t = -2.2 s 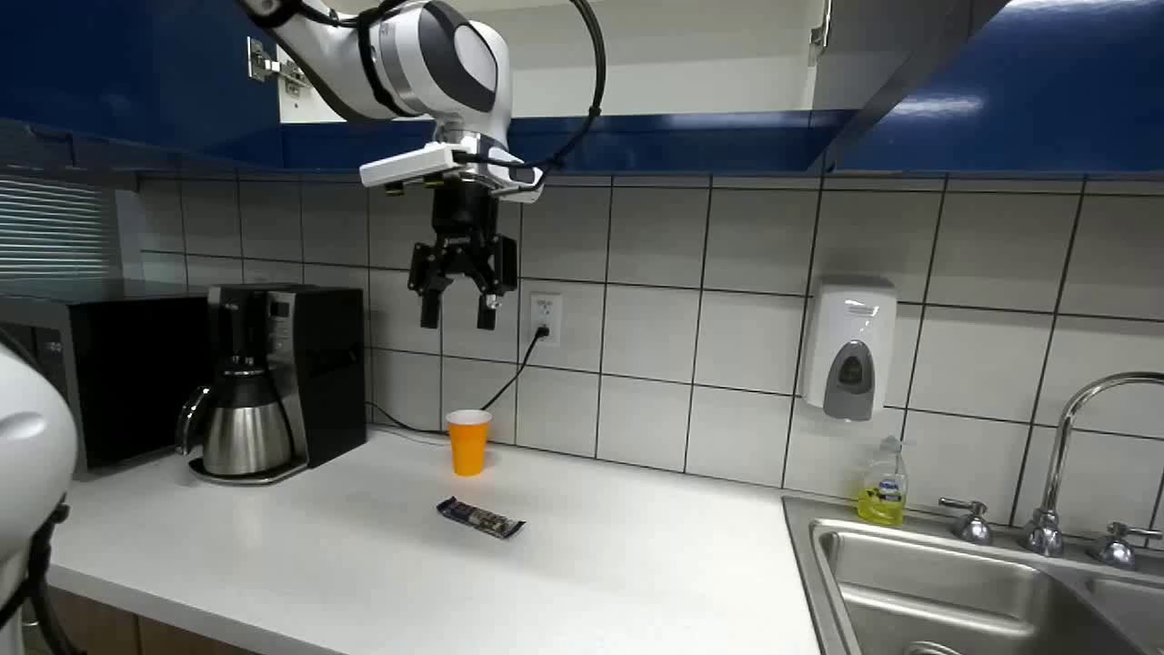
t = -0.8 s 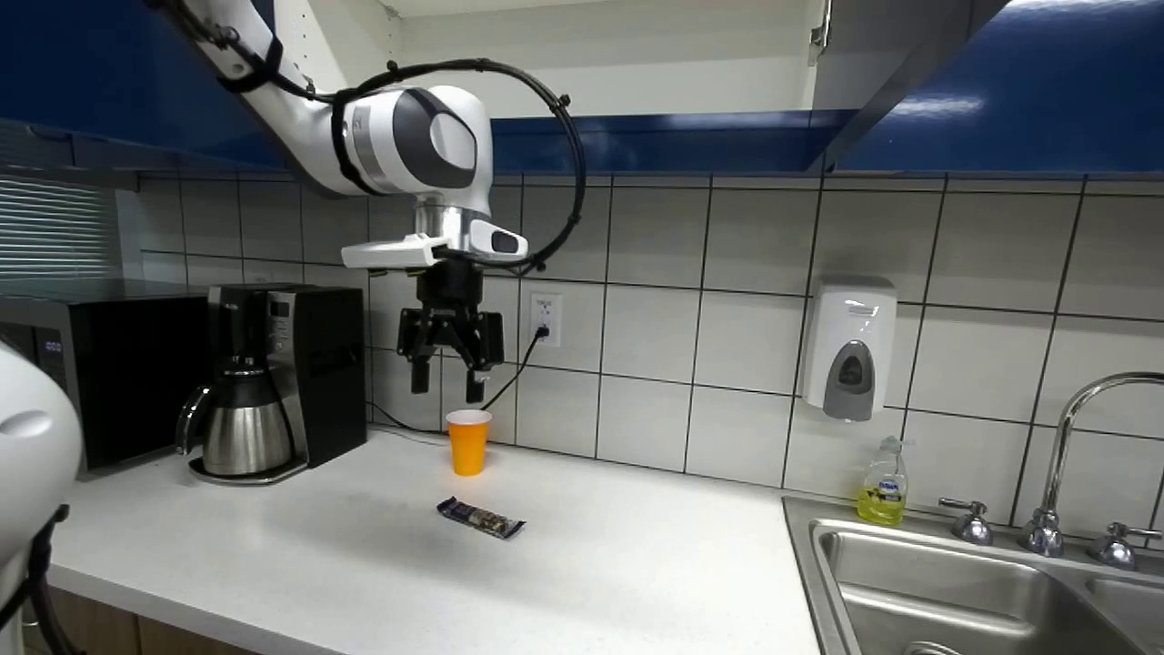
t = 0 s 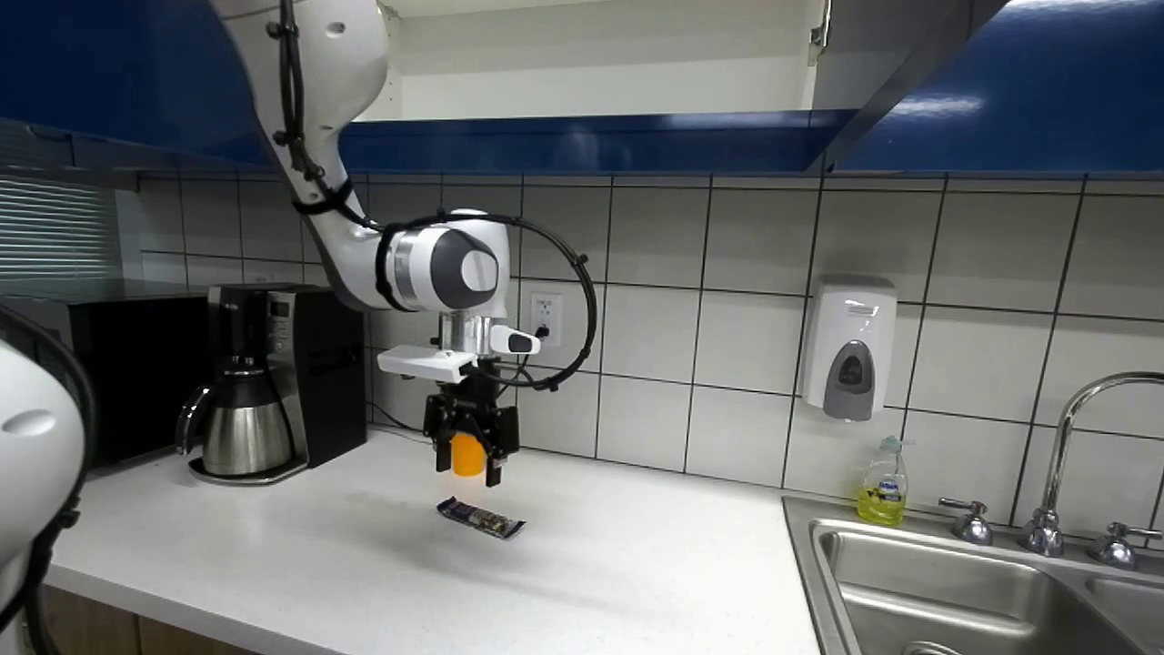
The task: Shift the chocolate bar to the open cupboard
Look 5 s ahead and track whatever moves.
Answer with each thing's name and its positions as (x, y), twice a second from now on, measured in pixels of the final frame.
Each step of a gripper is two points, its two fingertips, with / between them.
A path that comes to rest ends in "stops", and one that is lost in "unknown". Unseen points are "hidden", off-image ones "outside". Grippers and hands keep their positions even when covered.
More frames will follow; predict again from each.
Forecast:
gripper: (494, 483)/(445, 471) (497, 504)/(450, 493) (502, 505)/(457, 496) (505, 509)/(461, 501) (506, 509)/(463, 501) (506, 510)/(462, 502) (510, 507)/(461, 504) (504, 504)/(452, 508) (503, 501)/(451, 511) (503, 504)/(453, 517) (498, 505)/(452, 522)

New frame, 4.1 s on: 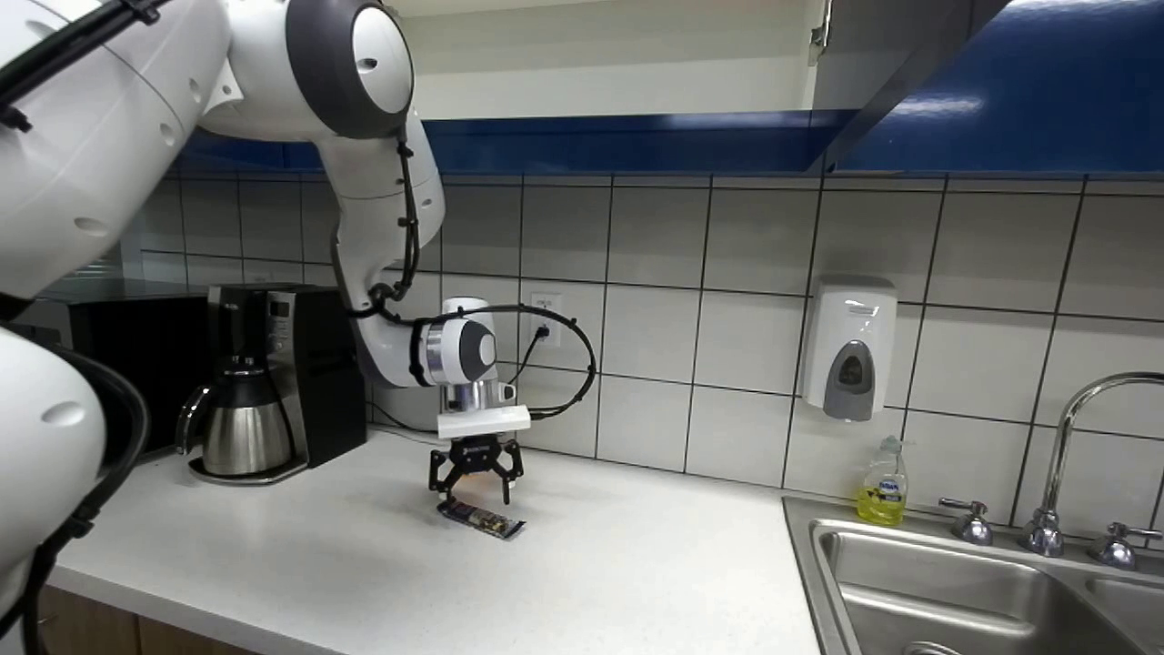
gripper: (504, 502)/(453, 513) (502, 505)/(453, 518) (498, 506)/(452, 523) (497, 506)/(454, 525) (497, 509)/(455, 528) (497, 508)/(455, 527) (497, 510)/(455, 530) (491, 518)/(463, 531) (486, 519)/(471, 526) (486, 520)/(471, 527) (489, 507)/(472, 513)

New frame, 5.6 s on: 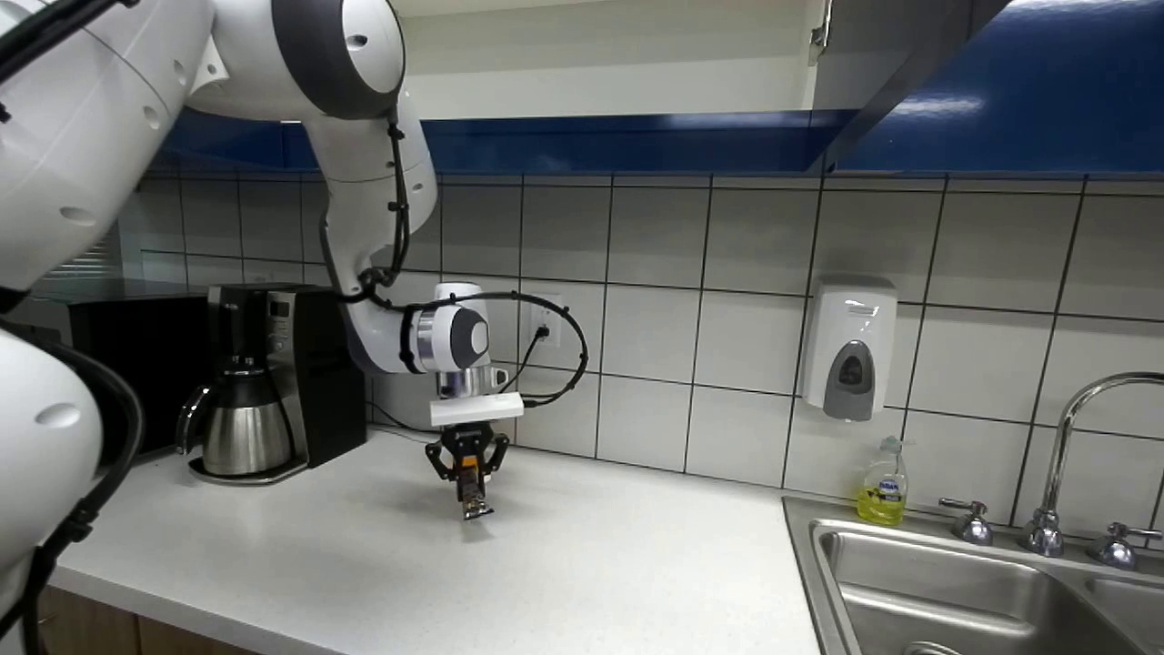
dark wrapped chocolate bar: (473, 500) (454, 499) (437, 498) (416, 497) (398, 497) (402, 452) (406, 401) (406, 352) (401, 301) (394, 252) (386, 204)
gripper: (481, 496)/(462, 500) (468, 492)/(449, 493) (455, 493)/(435, 492) (436, 491)/(416, 490) (420, 491)/(399, 491) (420, 457)/(398, 456) (430, 391)/(409, 392) (428, 344)/(407, 345) (425, 297)/(404, 298) (411, 245)/(390, 246) (404, 202)/(384, 204)

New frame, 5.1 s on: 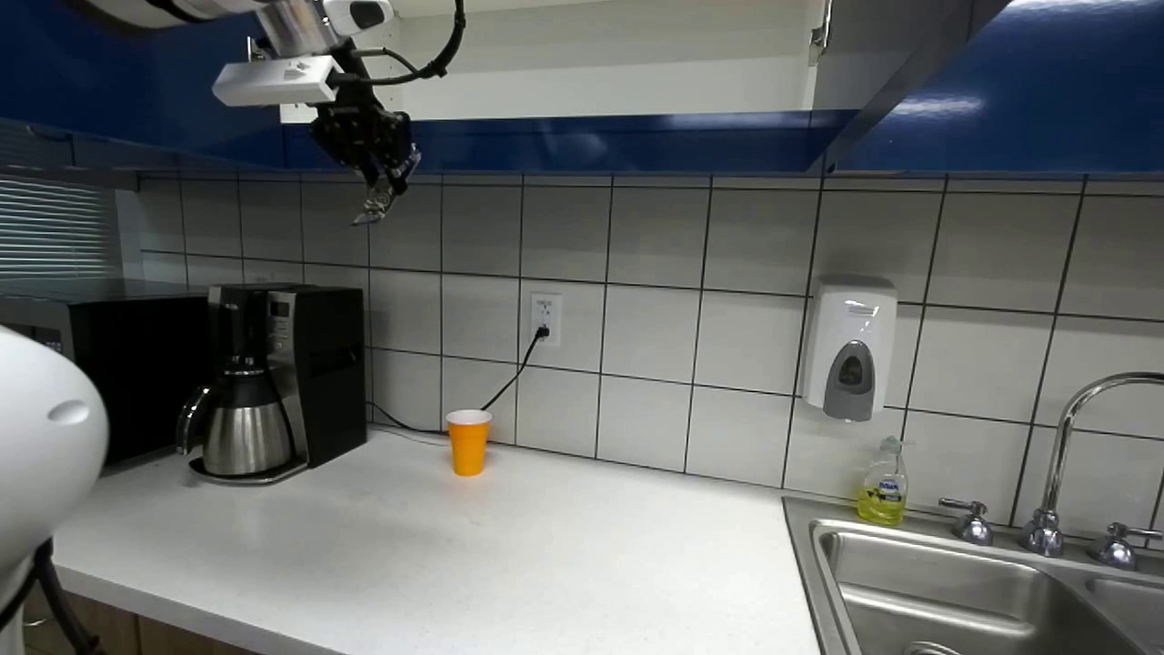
dark wrapped chocolate bar: (384, 191) (395, 152) (404, 115) (412, 94) (429, 86) (452, 86) (463, 101) (451, 118) stops
gripper: (403, 191)/(383, 192) (410, 157)/(391, 158) (418, 122)/(400, 124) (424, 101)/(407, 102) (443, 93)/(426, 94) (463, 95)/(448, 95) (480, 106)/(465, 106) (499, 110)/(471, 110) (504, 102)/(465, 103) (501, 102)/(461, 103) (488, 96)/(444, 97)

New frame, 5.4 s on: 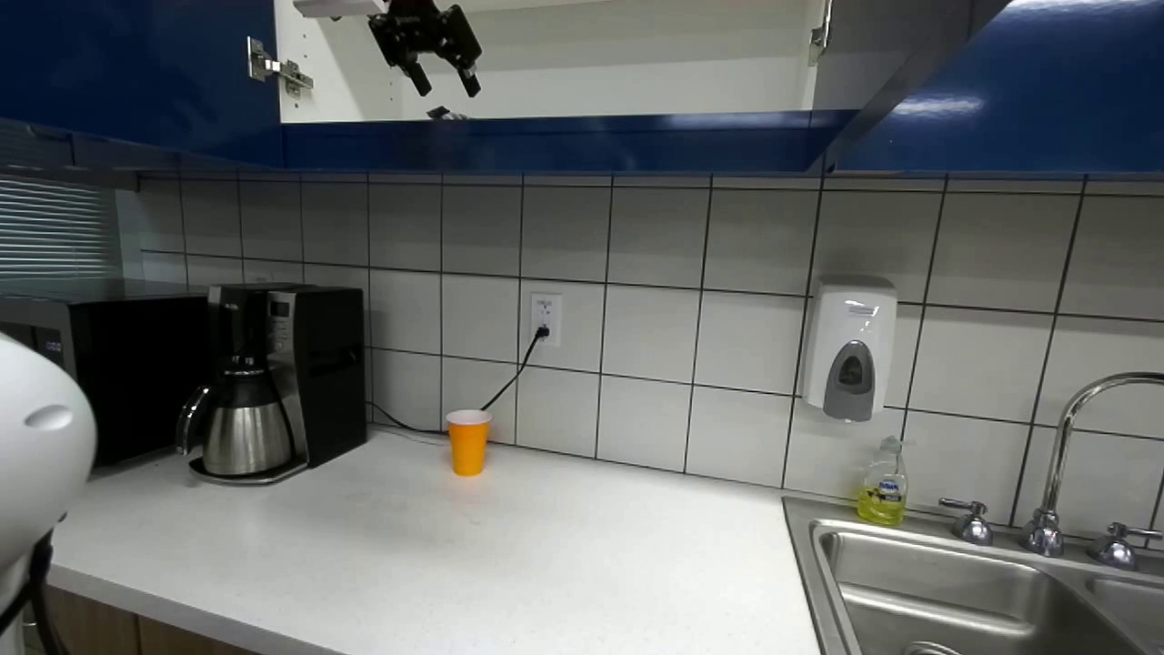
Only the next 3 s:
gripper: (476, 92)/(429, 94) (461, 125)/(410, 126) (443, 220)/(391, 215) (437, 324)/(385, 316) (425, 408)/(372, 398) (423, 446)/(368, 437) (423, 446)/(368, 437)

